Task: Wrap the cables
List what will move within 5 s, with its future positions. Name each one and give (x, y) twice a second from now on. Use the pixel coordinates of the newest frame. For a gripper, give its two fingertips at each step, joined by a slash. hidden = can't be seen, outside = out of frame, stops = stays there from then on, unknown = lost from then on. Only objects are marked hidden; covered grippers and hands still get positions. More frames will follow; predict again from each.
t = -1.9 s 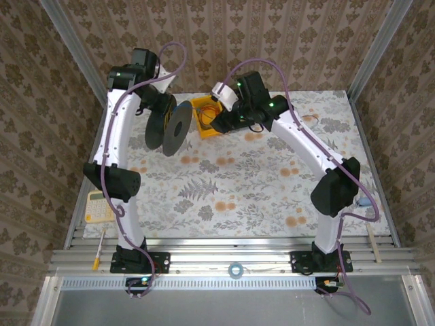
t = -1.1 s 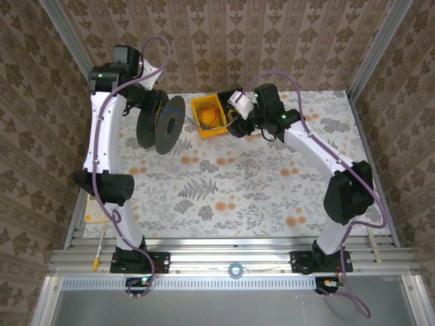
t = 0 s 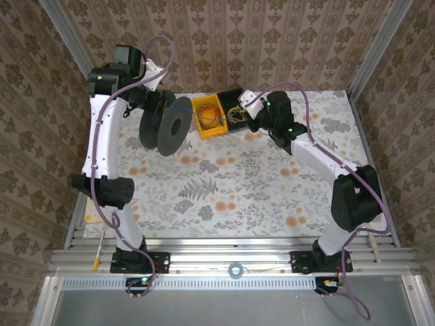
dark grey spool: (165, 124) (171, 126) (179, 130) (179, 109) (177, 91) (185, 83) (194, 81) (201, 82) (201, 94) (201, 105) (202, 114)
blue cable: (211, 120) (213, 109) (216, 101) (217, 103) (215, 109) (218, 110) (220, 112) (222, 113) (224, 112) (225, 111) (226, 107)
robot's left gripper: (161, 105)/(162, 105) (166, 107)/(168, 108) (178, 112)/(179, 112) (169, 85)/(171, 85) (166, 76)/(167, 76) (163, 65)/(164, 65) (176, 65)/(178, 65) (186, 74)/(187, 74) (192, 81)/(193, 81) (192, 89)/(193, 90) (196, 94)/(198, 95)
robot's right gripper: (243, 108)/(244, 107) (247, 91)/(248, 90) (244, 86)/(245, 85) (240, 110)/(241, 109) (237, 139)/(238, 139) (240, 132)/(241, 131) (250, 131)/(251, 130) (246, 126)/(246, 125) (234, 106)/(235, 105) (218, 97)/(219, 96) (222, 91)/(224, 89)

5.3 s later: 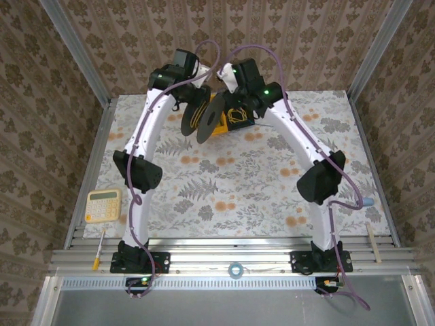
dark grey spool: (203, 115) (190, 107) stops
blue cable: (227, 99) (225, 88) (222, 94) (221, 94) (223, 96) (226, 102) (229, 107) (230, 114) (230, 122) (230, 121) (231, 117)
robot's left gripper: (198, 97)/(200, 98) (184, 88)/(185, 89) (180, 88)/(181, 89) (180, 86)/(181, 87) (179, 87)/(180, 88) (179, 87)/(180, 87) (178, 86)/(180, 87) (178, 86)/(180, 87) (180, 87)/(181, 88) stops
robot's right gripper: (230, 94)/(236, 89) (242, 98)/(250, 93) (241, 105)/(255, 95) (246, 109)/(259, 99) (255, 103)/(261, 99) (260, 130)/(275, 121) (273, 130)/(291, 121) (276, 130)/(294, 119) (275, 134)/(293, 122) (280, 135)/(301, 119) (286, 120)/(309, 102)

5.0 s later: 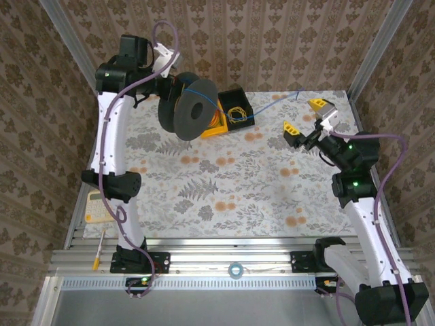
dark grey spool: (188, 107) (191, 112) (192, 114) (195, 117) (196, 122) (196, 106) (197, 75) (198, 65) (197, 80) (198, 98) (211, 116)
blue cable: (231, 117) (234, 123) (234, 122) (236, 105) (236, 97) (219, 94) (214, 85) (207, 86) (204, 105) (205, 112) (216, 106)
robot's left gripper: (181, 88)/(183, 89) (186, 94)/(187, 94) (186, 94)/(187, 94) (191, 99)/(193, 99) (193, 103)/(194, 103) (189, 84)/(190, 85) (185, 54)/(186, 54) (181, 53)/(183, 53) (184, 67)/(186, 67) (189, 84)/(191, 84) (212, 96)/(213, 96)
robot's right gripper: (286, 121)/(309, 102) (289, 106)/(305, 93) (295, 97)/(296, 96) (291, 64)/(292, 64) (289, 70)/(289, 70) (271, 125)/(271, 125) (258, 146)/(258, 146) (246, 150)/(246, 150) (254, 147)/(255, 146) (253, 124)/(254, 123) (232, 92)/(233, 91)

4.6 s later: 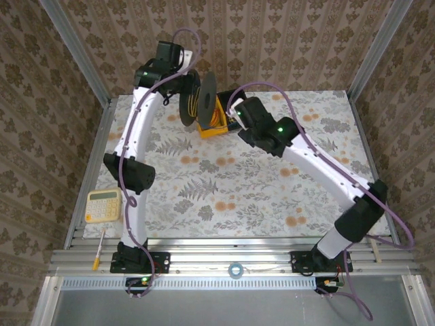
dark grey spool: (198, 100) (213, 119) (217, 124) (220, 128) (221, 123) (221, 112) (220, 108) (217, 96) (220, 109) (223, 123) (217, 123)
blue cable: (205, 113) (218, 105) (225, 108) (232, 112) (232, 105) (225, 91) (224, 87) (220, 69) (225, 84) (229, 99) (227, 105)
robot's left gripper: (190, 84)/(191, 84) (212, 96)/(213, 97) (216, 108)/(217, 109) (222, 114)/(223, 115) (213, 102)/(214, 103) (215, 91)/(216, 92) (213, 88)/(214, 89) (205, 74)/(206, 74) (205, 71)/(205, 72) (220, 99)/(221, 100) (217, 107)/(218, 108)
robot's right gripper: (253, 124)/(253, 123) (232, 91)/(233, 91) (250, 77)/(251, 76) (256, 88)/(257, 87) (254, 111)/(254, 110) (242, 126)/(243, 125) (237, 130)/(238, 129) (235, 135)/(237, 133) (247, 133)/(252, 128) (255, 104)/(271, 87) (252, 96)/(263, 91)

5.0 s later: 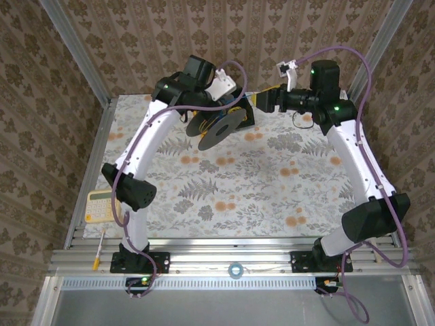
dark grey spool: (216, 123) (216, 123) (216, 122) (217, 124) (217, 124) (218, 129) (219, 128) (221, 128) (224, 120) (220, 113) (216, 108)
blue cable: (227, 105) (227, 106) (226, 106) (227, 107) (227, 107) (228, 110) (232, 110) (234, 113) (230, 109) (224, 107) (218, 106)
robot's left gripper: (217, 105)/(218, 106) (218, 106)/(219, 107) (217, 103)/(218, 104) (218, 106)/(219, 107) (218, 106)/(219, 107) (220, 113)/(221, 114) (221, 109)/(222, 110) (222, 111)/(223, 112) (222, 101)/(223, 102) (219, 92)/(220, 93) (209, 88)/(211, 89)
robot's right gripper: (252, 97)/(262, 93) (249, 96)/(255, 94) (247, 96)/(251, 95) (247, 94)/(249, 93) (247, 95)/(247, 95) (256, 93)/(257, 93) (262, 99)/(262, 99) (259, 111)/(259, 111) (255, 124)/(255, 124) (243, 131)/(243, 131) (231, 137)/(231, 137)

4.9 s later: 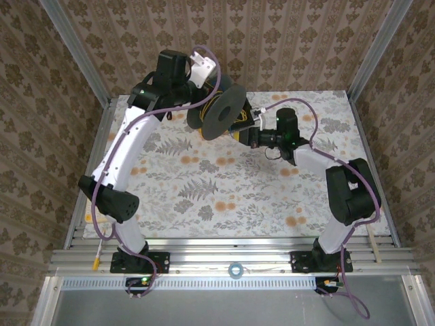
dark grey spool: (217, 108) (214, 109) (211, 110) (209, 104) (211, 99) (233, 110) (238, 108) (239, 109) (238, 125) (236, 146) (230, 159)
blue cable: (219, 106) (215, 107) (212, 107) (211, 96) (217, 81) (236, 86) (238, 80) (238, 81) (237, 104) (234, 134) (229, 147)
robot's left gripper: (210, 89)/(212, 89) (205, 88)/(207, 89) (202, 90)/(204, 90) (200, 81)/(201, 82) (205, 84)/(207, 85) (229, 93)/(229, 94) (227, 86)/(228, 87) (230, 90)/(230, 90) (210, 89)/(224, 96) (148, 83)/(175, 88) (142, 113)/(169, 118)
robot's right gripper: (233, 136)/(234, 136) (220, 141)/(220, 141) (213, 143)/(213, 143) (205, 150)/(207, 148) (228, 143)/(235, 136) (260, 126)/(270, 121) (259, 127)/(266, 121) (255, 123)/(257, 120) (255, 130)/(255, 129) (252, 153)/(252, 154) (235, 170)/(235, 171)

